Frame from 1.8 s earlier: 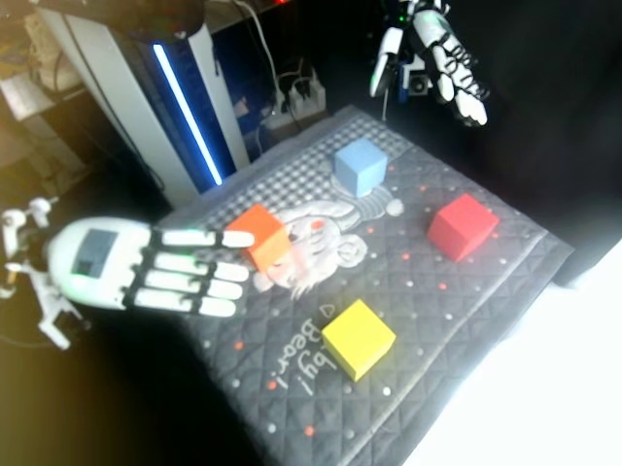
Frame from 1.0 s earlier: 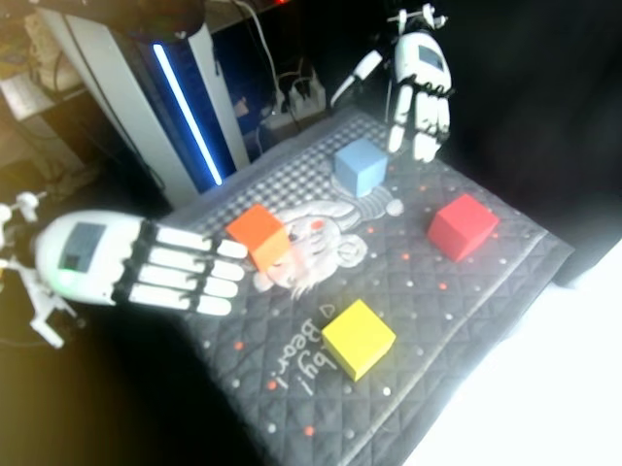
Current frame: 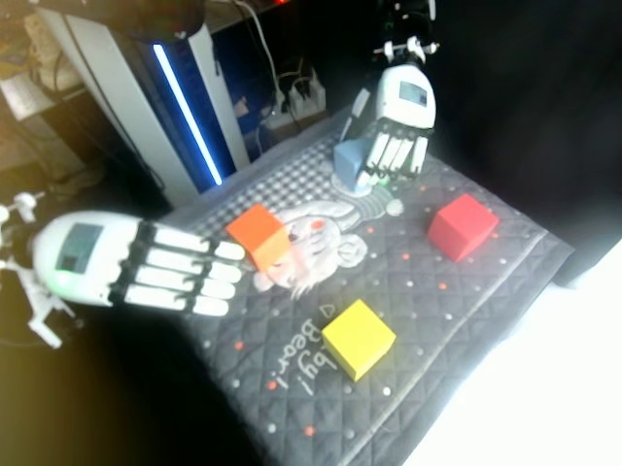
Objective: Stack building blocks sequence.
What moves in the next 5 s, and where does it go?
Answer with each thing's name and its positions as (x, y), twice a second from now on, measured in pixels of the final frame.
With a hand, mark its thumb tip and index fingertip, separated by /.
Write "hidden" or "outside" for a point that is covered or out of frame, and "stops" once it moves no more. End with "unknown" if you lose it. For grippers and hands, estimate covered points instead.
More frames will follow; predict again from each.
light blue cube: (359, 166) (395, 140) (435, 152) (465, 169) (474, 177) (476, 188) (477, 198) (478, 198) (483, 200) stops
left robot hand: (177, 244)/(243, 253) (177, 244)/(242, 255) (177, 246)/(242, 258) (178, 248)/(244, 259) (179, 248)/(245, 258) (180, 248)/(246, 258) (181, 248)/(247, 258) (181, 248)/(247, 259) (181, 249)/(246, 261) (179, 248)/(244, 258) (197, 219)/(266, 212)
right robot hand: (341, 143)/(361, 185) (370, 119)/(403, 164) (406, 131)/(456, 175) (433, 151)/(495, 191) (442, 162)/(505, 200) (444, 173)/(505, 212) (445, 183)/(505, 223) (446, 183)/(505, 224) (448, 187)/(522, 233) (424, 161)/(531, 198) (393, 124)/(498, 139)

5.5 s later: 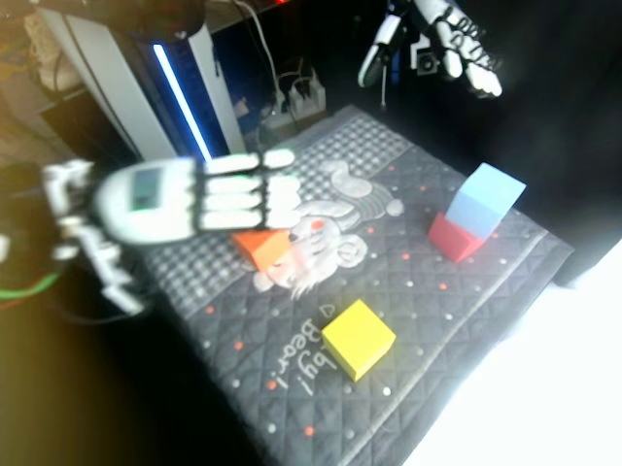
orange cube: (259, 237) (259, 237) (259, 237) (260, 240) (275, 247) (313, 260) (344, 288) (352, 317) (355, 325) (357, 327) (358, 331)
left robot hand: (220, 184)/(294, 156) (229, 206)/(307, 185) (234, 220)/(299, 209) (238, 230)/(294, 226) (250, 234)/(308, 227) (280, 241)/(350, 230) (310, 268)/(389, 269) (321, 297)/(399, 315) (324, 305)/(402, 323) (326, 306)/(405, 324) (324, 303)/(420, 317)
right robot hand: (362, 85)/(455, 77) (366, 91)/(455, 82) (369, 90)/(457, 84) (371, 90)/(459, 87) (372, 93)/(460, 90) (374, 95)/(460, 93) (374, 96)/(461, 96) (373, 97)/(460, 97) (371, 96)/(458, 99) (367, 90)/(458, 98) (366, 89)/(457, 98)

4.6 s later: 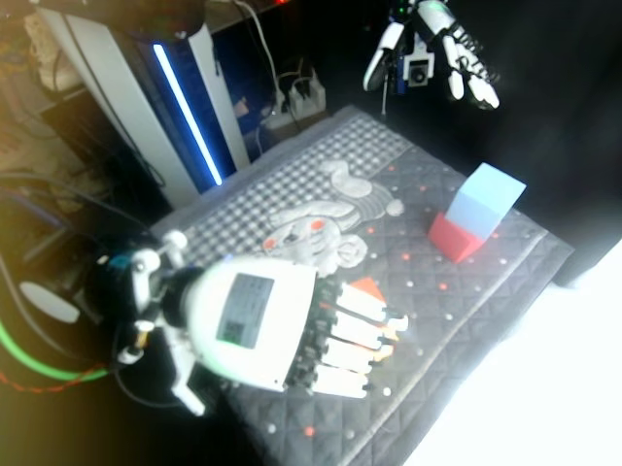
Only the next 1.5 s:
left robot hand: (327, 307)/(405, 324) (324, 303)/(423, 315) (287, 258)/(398, 244) (235, 194)/(343, 147)

